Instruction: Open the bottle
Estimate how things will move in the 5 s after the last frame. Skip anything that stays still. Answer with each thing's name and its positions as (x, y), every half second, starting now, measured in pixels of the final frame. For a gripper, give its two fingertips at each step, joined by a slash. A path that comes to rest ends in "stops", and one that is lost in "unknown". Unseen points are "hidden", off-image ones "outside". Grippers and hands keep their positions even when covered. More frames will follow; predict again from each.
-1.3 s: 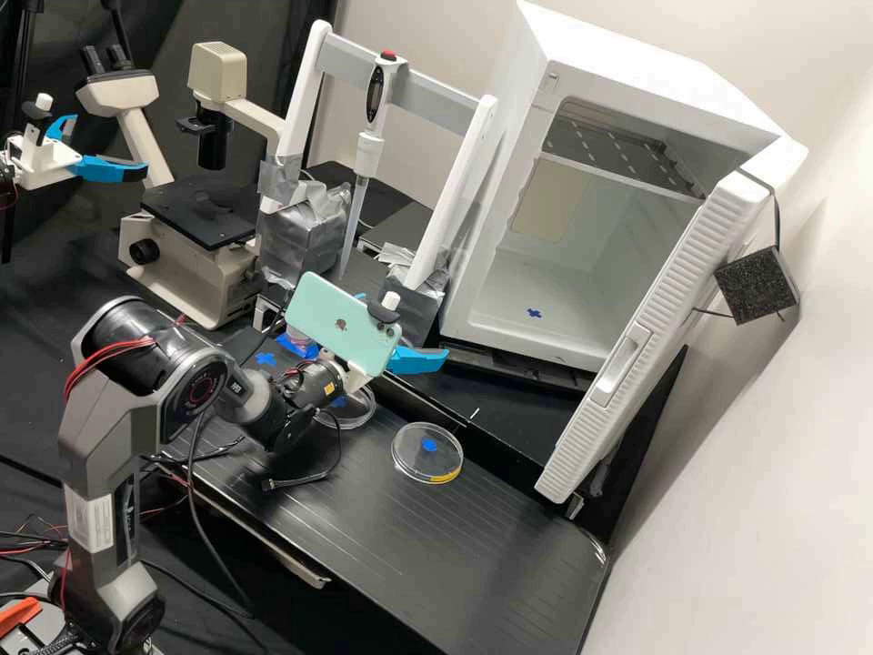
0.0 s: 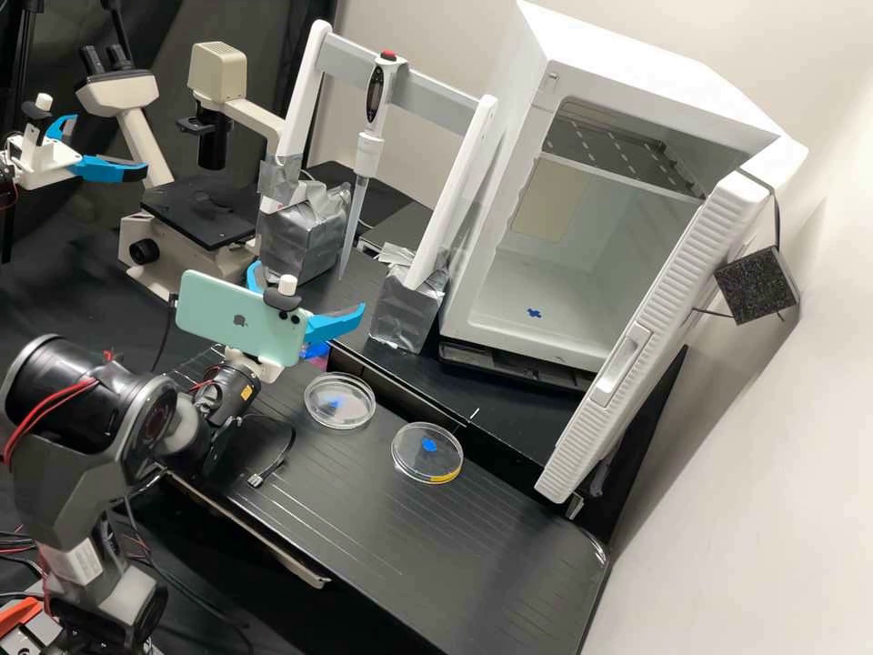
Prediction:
white bottle cap: hidden hidden hidden (303, 321) (303, 321) (303, 320) (303, 317) (305, 305) (300, 300) (282, 317) (267, 339)
robot's right gripper: (365, 311)/(258, 266) (313, 298)/(299, 292) (317, 301)/(302, 295) (321, 306)/(307, 300) (320, 308)/(306, 302) (320, 308)/(306, 303) (321, 309)/(307, 303) (322, 303)/(308, 297) (326, 279)/(311, 273) (308, 313)/(292, 307) (281, 332)/(265, 327)

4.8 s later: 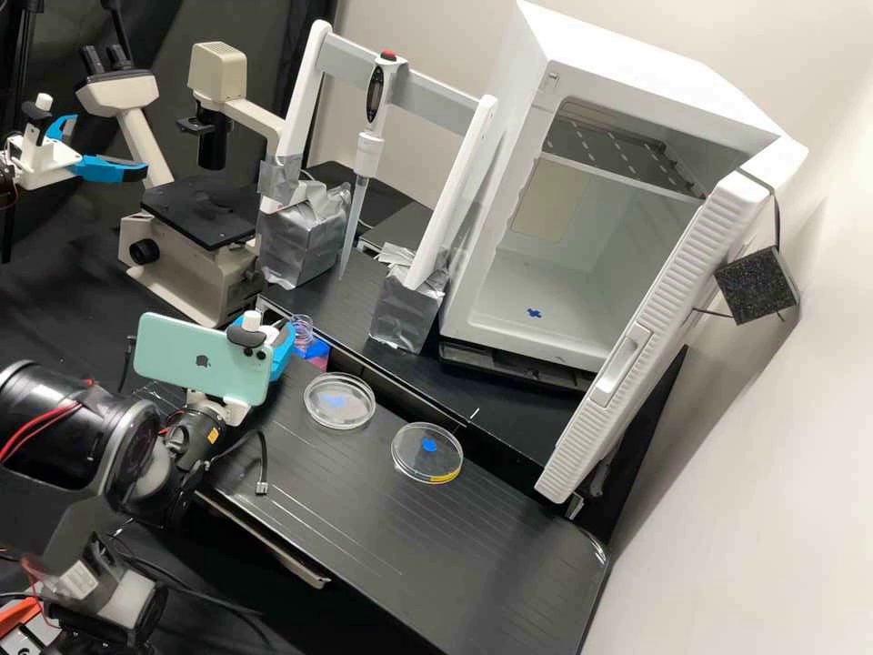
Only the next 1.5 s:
robot's right gripper: (287, 325)/(272, 319) (330, 357)/(218, 319) (340, 354)/(228, 313) (385, 356)/(276, 292)

